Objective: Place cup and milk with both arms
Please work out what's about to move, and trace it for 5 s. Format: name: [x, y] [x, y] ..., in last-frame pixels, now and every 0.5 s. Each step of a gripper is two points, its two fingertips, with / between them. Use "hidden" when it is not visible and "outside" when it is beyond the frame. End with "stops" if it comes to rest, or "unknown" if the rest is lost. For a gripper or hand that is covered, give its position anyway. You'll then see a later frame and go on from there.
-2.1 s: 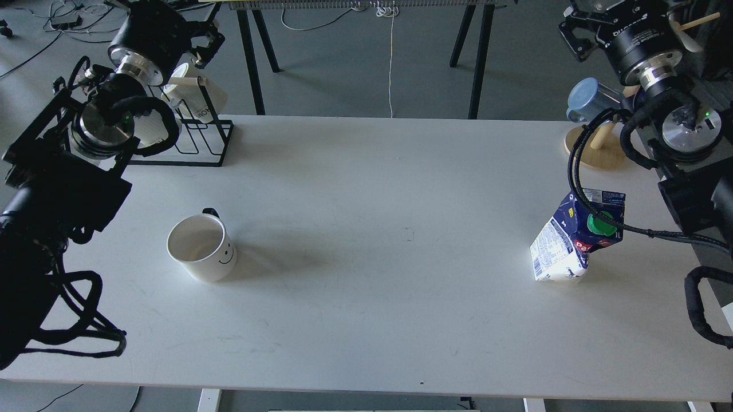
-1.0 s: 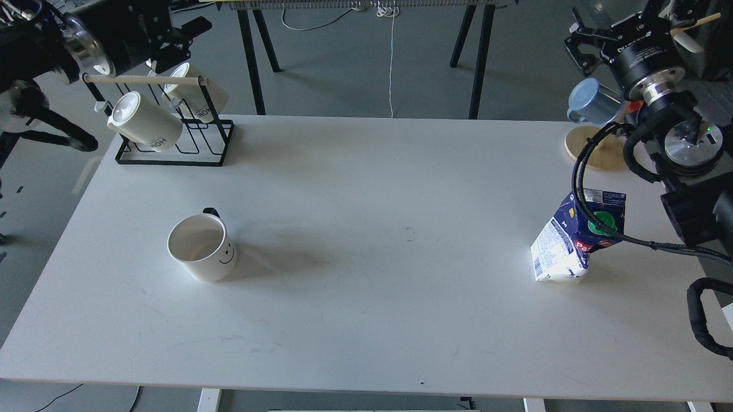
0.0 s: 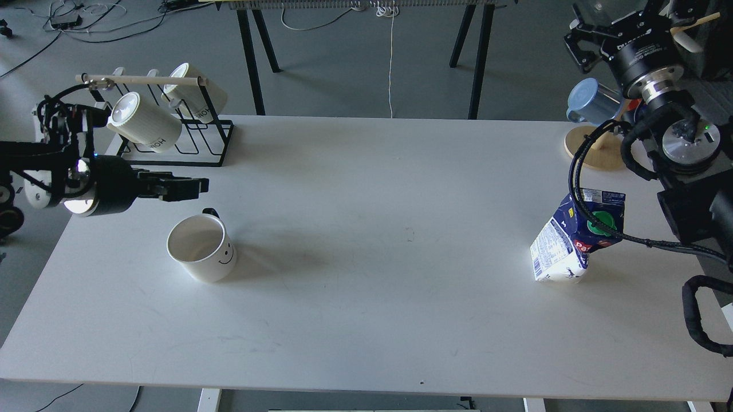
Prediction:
white smiley mug with black handle: [203, 246] [203, 246] [204, 246] [225, 236] [315, 196] [372, 217] [384, 238] [412, 231] [414, 237] stops
robot's left gripper: [197, 195]/[163, 192] [190, 231]/[155, 228] [185, 246]/[174, 243] [186, 233]/[185, 233] [296, 181]/[295, 181] [355, 209]/[352, 206] [374, 226]/[367, 219] [357, 209]/[349, 203] [379, 174]/[346, 158] outside/[287, 40] outside
robot's right gripper: outside/[569, 11] outside/[567, 6] outside/[566, 6] outside/[568, 6] outside outside outside outside outside outside outside/[683, 97]

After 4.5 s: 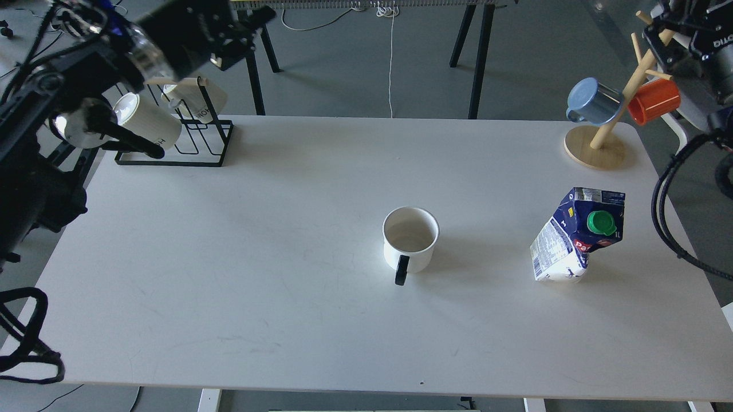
blue and white milk carton with green cap: [577, 236] [577, 236] [577, 236] [577, 236] [577, 236] [577, 236] [575, 233] [553, 226] [508, 220] [475, 220] [470, 223]
robot's left gripper: outside/[274, 27] outside outside/[175, 12] stops
robot's right gripper: outside outside/[686, 106] outside/[680, 241] [697, 271]/[631, 278] [640, 265]/[581, 274] [611, 251]/[560, 257] [576, 230]/[559, 232] [569, 227]/[560, 229] [498, 223]/[489, 225] [474, 223]/[465, 225] [461, 227]/[451, 230]

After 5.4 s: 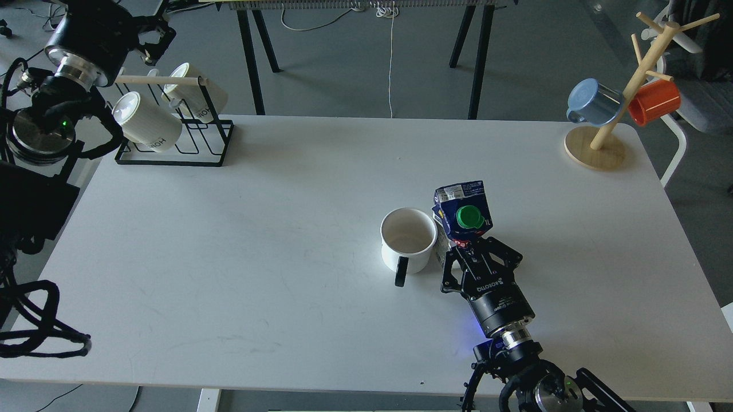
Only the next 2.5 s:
robot's left gripper: outside/[174, 10] outside/[177, 10] outside/[177, 9] outside/[178, 9] outside/[175, 9] outside/[193, 22]
robot's right gripper: [464, 228]/[441, 235] [485, 226]/[437, 240] [486, 240]/[437, 253] [486, 249]/[436, 264] [512, 253]/[460, 278] [669, 145]/[601, 180]

